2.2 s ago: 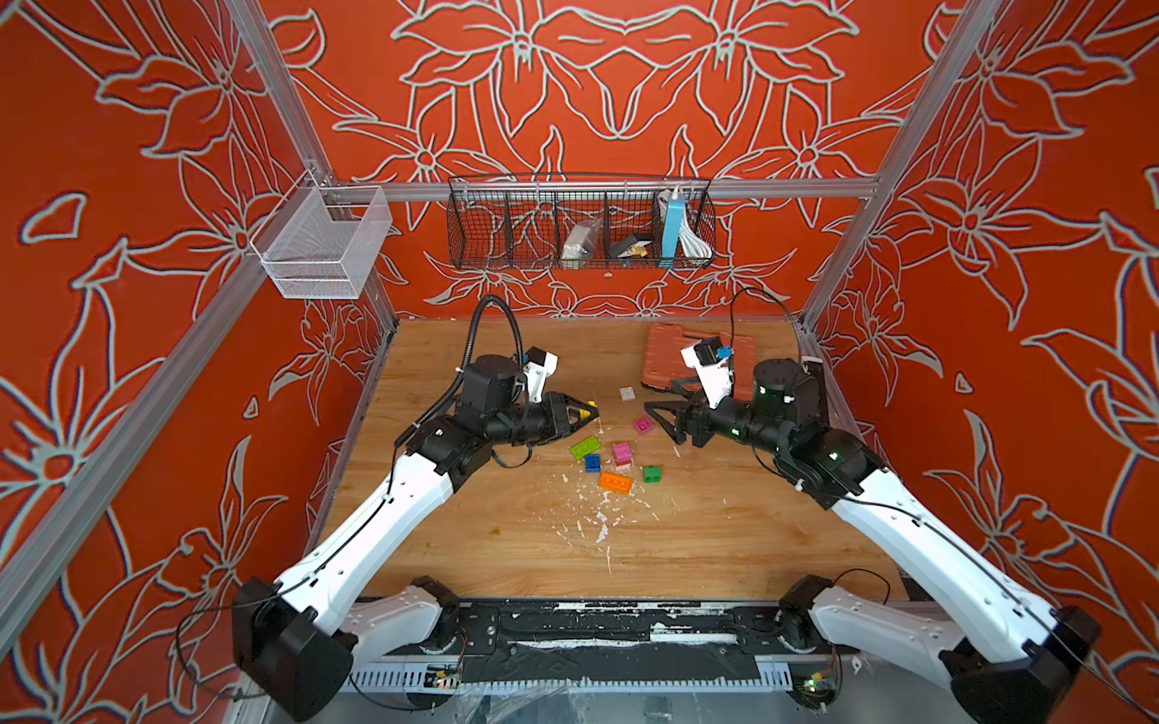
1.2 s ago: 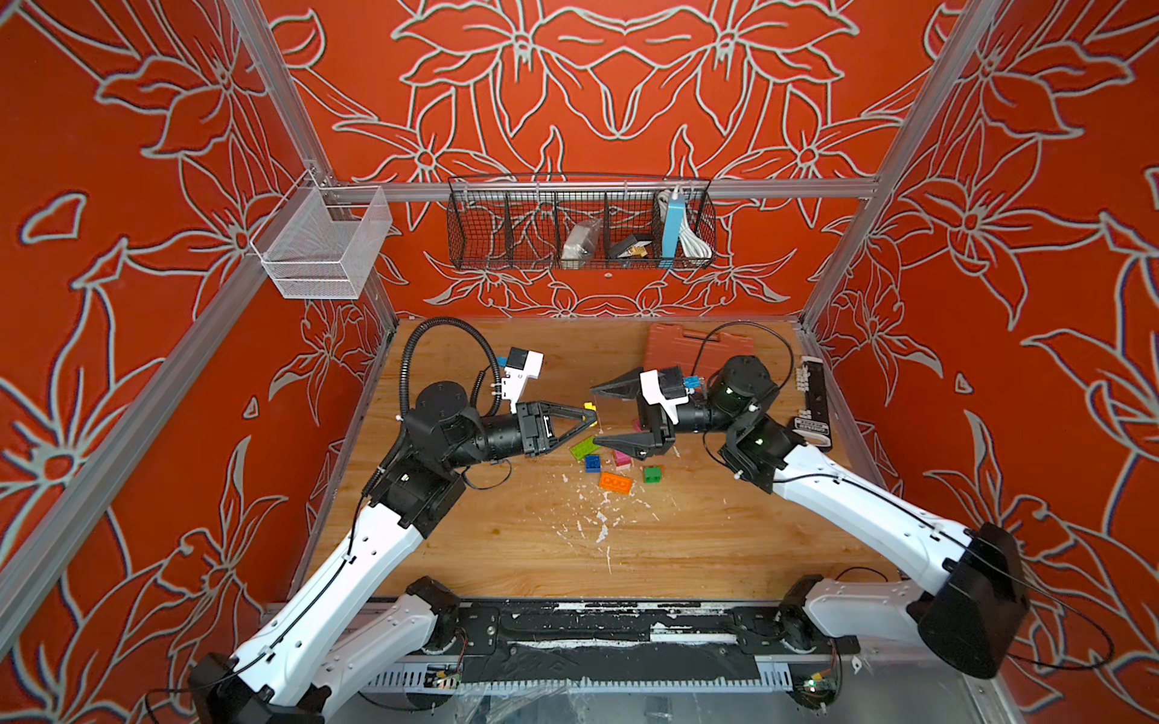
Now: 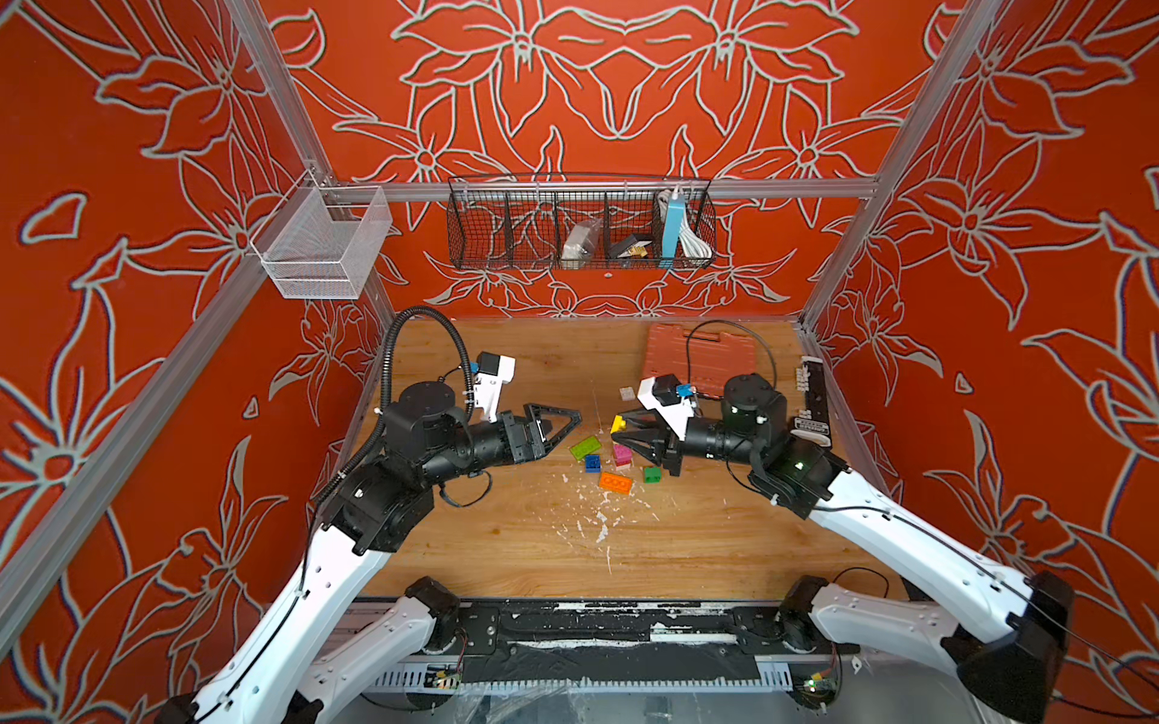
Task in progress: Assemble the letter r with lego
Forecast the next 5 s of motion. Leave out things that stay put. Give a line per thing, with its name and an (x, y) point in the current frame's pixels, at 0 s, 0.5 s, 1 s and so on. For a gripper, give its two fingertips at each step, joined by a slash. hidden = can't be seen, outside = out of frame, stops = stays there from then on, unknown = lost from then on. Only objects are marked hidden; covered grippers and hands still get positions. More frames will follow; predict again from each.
small yellow lego brick: (618, 424) hidden hidden hidden hidden (598, 529) stops
robot's left gripper: (552, 424)/(580, 416) (474, 458)/(516, 441) (436, 479)/(481, 458) (436, 486)/(482, 466) (454, 488)/(501, 472) (512, 462)/(547, 459) (545, 448)/(571, 454) (558, 460)/(583, 470) (562, 456)/(589, 467) (571, 451)/(593, 460) (577, 453)/(591, 459)
robot's right gripper: (611, 437)/(616, 420) (610, 512)/(618, 499) (589, 529)/(598, 517) (588, 535)/(599, 517) (572, 527)/(601, 490) (607, 491)/(643, 461) (644, 471)/(679, 454) (652, 477)/(686, 460) (653, 480)/(686, 463) stops

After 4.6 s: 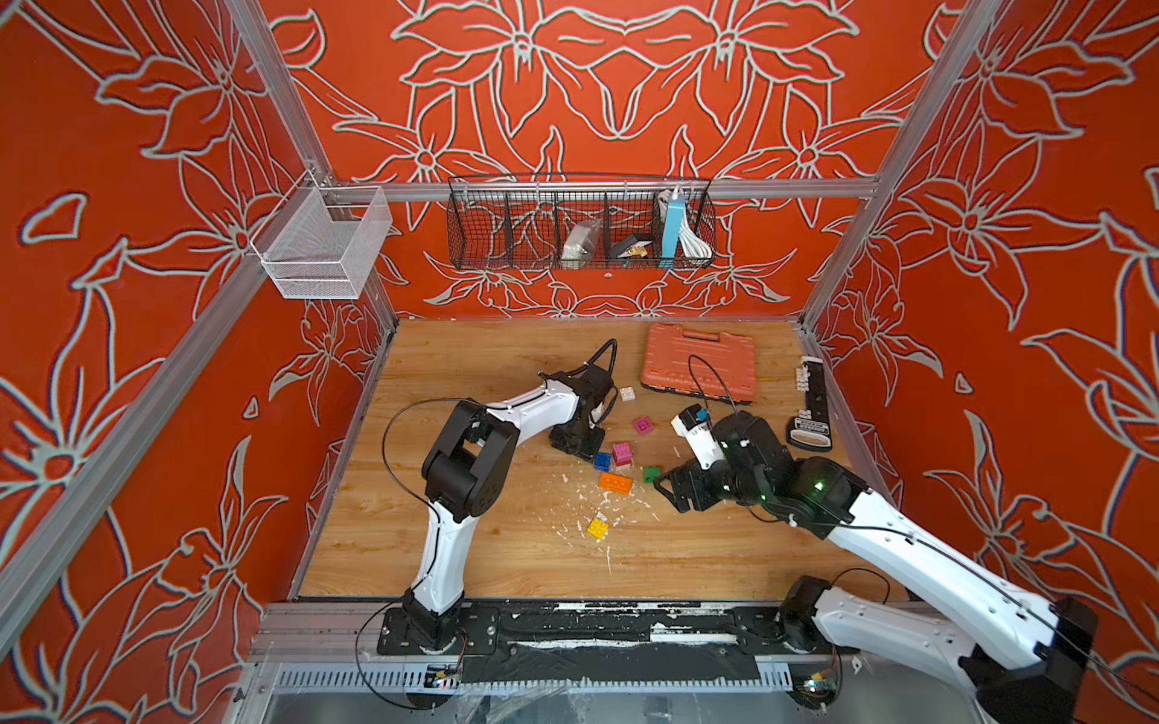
long lime green lego brick: hidden hidden hidden hidden (565, 491) (565, 491) (565, 491) (565, 491) (565, 491) (572, 480) (594, 479)
robot's left gripper: (572, 451)/(592, 460) (576, 455)/(589, 459) (558, 493)/(572, 492) (553, 494)/(589, 482) (500, 476)/(533, 450) (486, 483)/(507, 450) (480, 491)/(500, 457) (480, 491)/(500, 458) (480, 491)/(500, 458) (485, 499)/(510, 467) (529, 501)/(561, 480)
robot's right gripper: (655, 483)/(687, 466) (659, 485)/(691, 470) (663, 481)/(698, 470) (669, 472)/(706, 463) (600, 477)/(630, 467) (557, 484)/(586, 476) (549, 488)/(576, 482) (552, 492)/(575, 486) (554, 490)/(571, 487) (556, 485)/(570, 480) (596, 496)/(606, 483)

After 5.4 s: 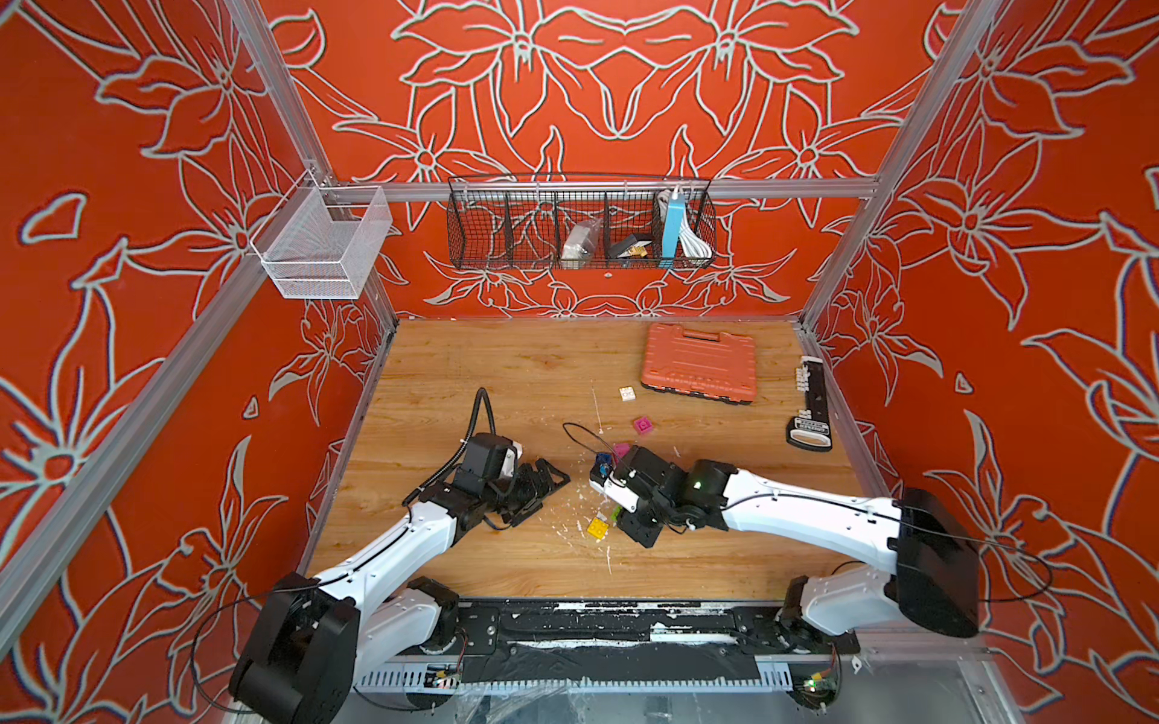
robot's left gripper: (542, 503)/(568, 480) (527, 494)/(547, 467) (527, 496)/(547, 469) (526, 496)/(547, 470) (525, 499)/(546, 473) (525, 499)/(546, 473) (521, 503)/(545, 475) (528, 514)/(556, 494) (549, 531)/(572, 519) stops

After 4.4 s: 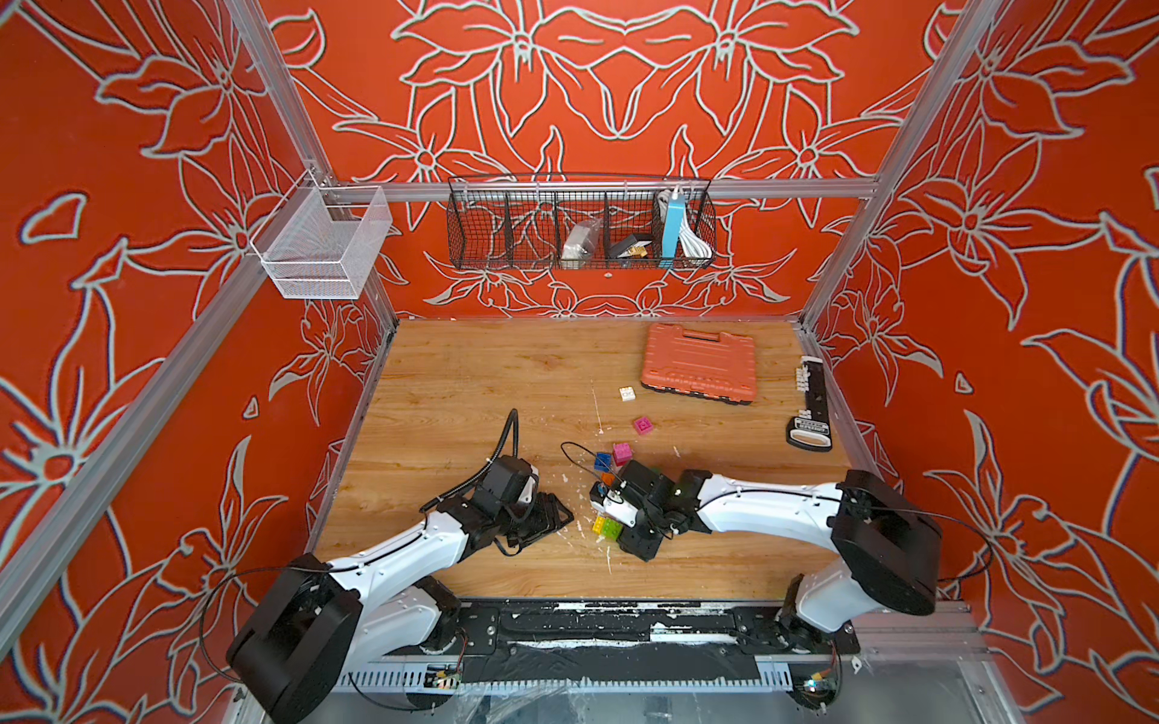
small yellow lego brick: (599, 525) (602, 510) (605, 495) (634, 441) (628, 418) hidden hidden hidden hidden hidden hidden
long lime green lego brick: (610, 529) (614, 516) (618, 503) (642, 451) hidden hidden hidden hidden hidden hidden hidden
robot's left gripper: (551, 530)/(573, 518) (555, 531)/(573, 521) (553, 527)/(573, 518) (556, 505)/(578, 496) (573, 478)/(596, 470) (580, 465)/(599, 455) (580, 472)/(598, 461) stops
robot's right gripper: (622, 549)/(634, 525) (622, 548)/(630, 530) (624, 540)/(631, 527) (650, 468)/(663, 459) (634, 440)/(649, 436) (622, 435)/(636, 431) (616, 445)/(630, 442) (616, 448)/(630, 444) (617, 451)/(631, 448) stops

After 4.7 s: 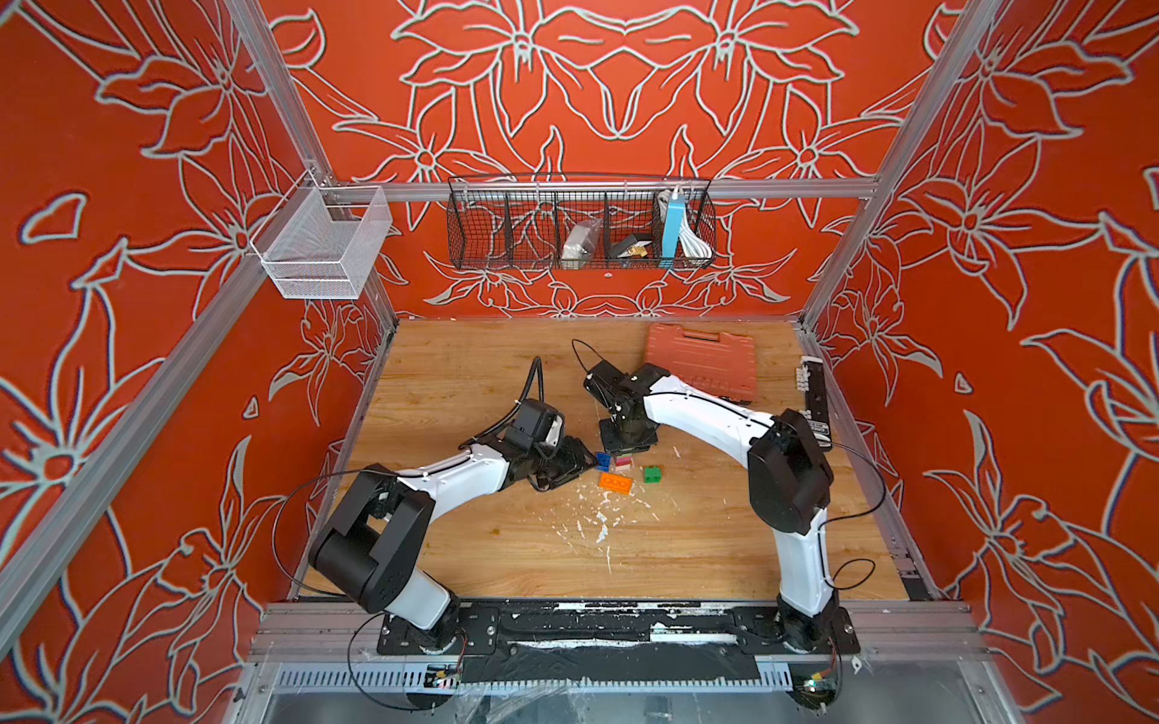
pink, red and white lego stack: (623, 462) (623, 461) (623, 460) (619, 458) (599, 450) (579, 441) (563, 434) (563, 433) (563, 431) hidden hidden
robot's left gripper: (579, 474)/(598, 463) (578, 476)/(597, 465) (573, 474)/(592, 464) (553, 474)/(573, 464) (535, 449)/(562, 436) (532, 455)/(559, 439) (527, 463)/(558, 443) (526, 469)/(558, 448) (523, 474)/(556, 455) (549, 475)/(585, 472) (582, 461)/(612, 466)
robot's right gripper: (617, 453)/(630, 450) (617, 458)/(631, 456) (616, 459)/(630, 457) (622, 451)/(635, 447) (613, 414)/(625, 412) (581, 423)/(589, 424) (573, 428)/(580, 432) (574, 423)/(585, 429) (584, 432)/(599, 437) (643, 431)/(665, 430) (695, 462)/(720, 462)

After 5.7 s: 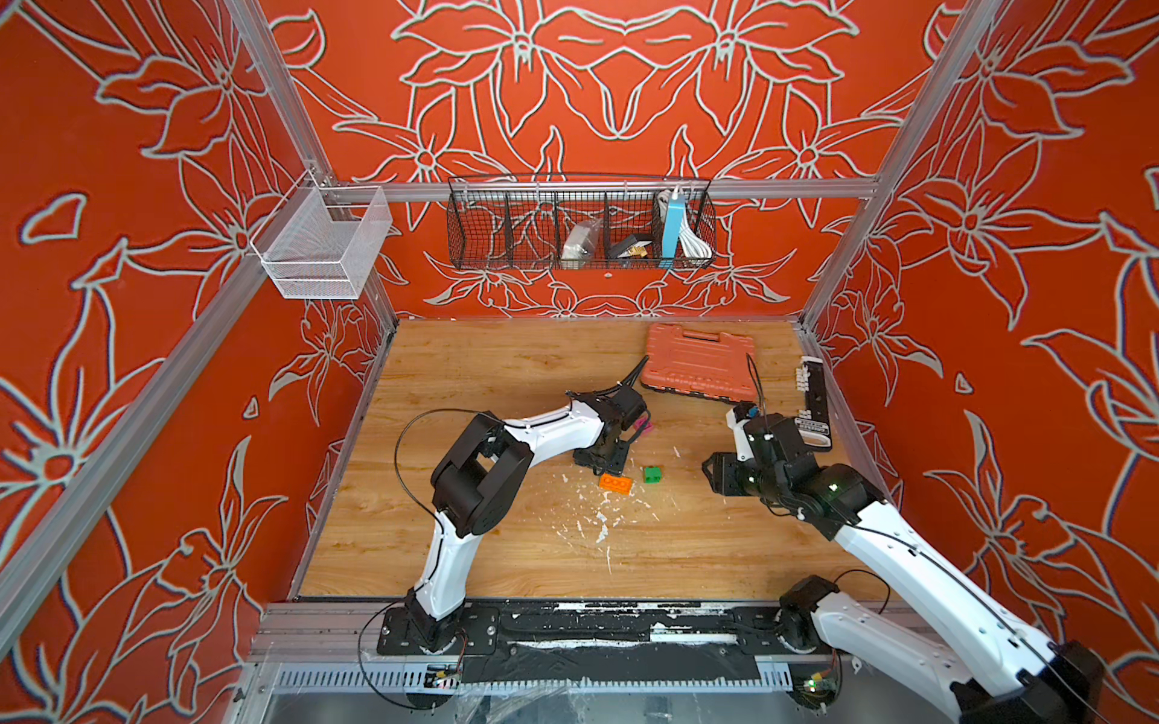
blue lego brick: hidden hidden (639, 422) (621, 425) (601, 419) (599, 420) (599, 427) (601, 429) (599, 429) (603, 428) (619, 425)
robot's left gripper: (592, 462)/(614, 469) (597, 461)/(610, 466) (623, 442)/(636, 446) (622, 416)/(633, 425) (595, 404)/(604, 421) (605, 411)/(609, 432) (606, 417)/(610, 440) (607, 419)/(611, 442) (607, 419)/(611, 441) (607, 418)/(611, 440) (578, 398)/(601, 458)
robot's right gripper: (705, 465)/(730, 465) (704, 466)/(729, 466) (691, 442)/(720, 439) (662, 419)/(690, 418) (642, 410)/(663, 413) (618, 419)/(624, 410) (607, 426)/(609, 421) (601, 425)/(603, 424) (598, 430)/(599, 430) (597, 429)/(598, 430) (624, 423)/(634, 420)

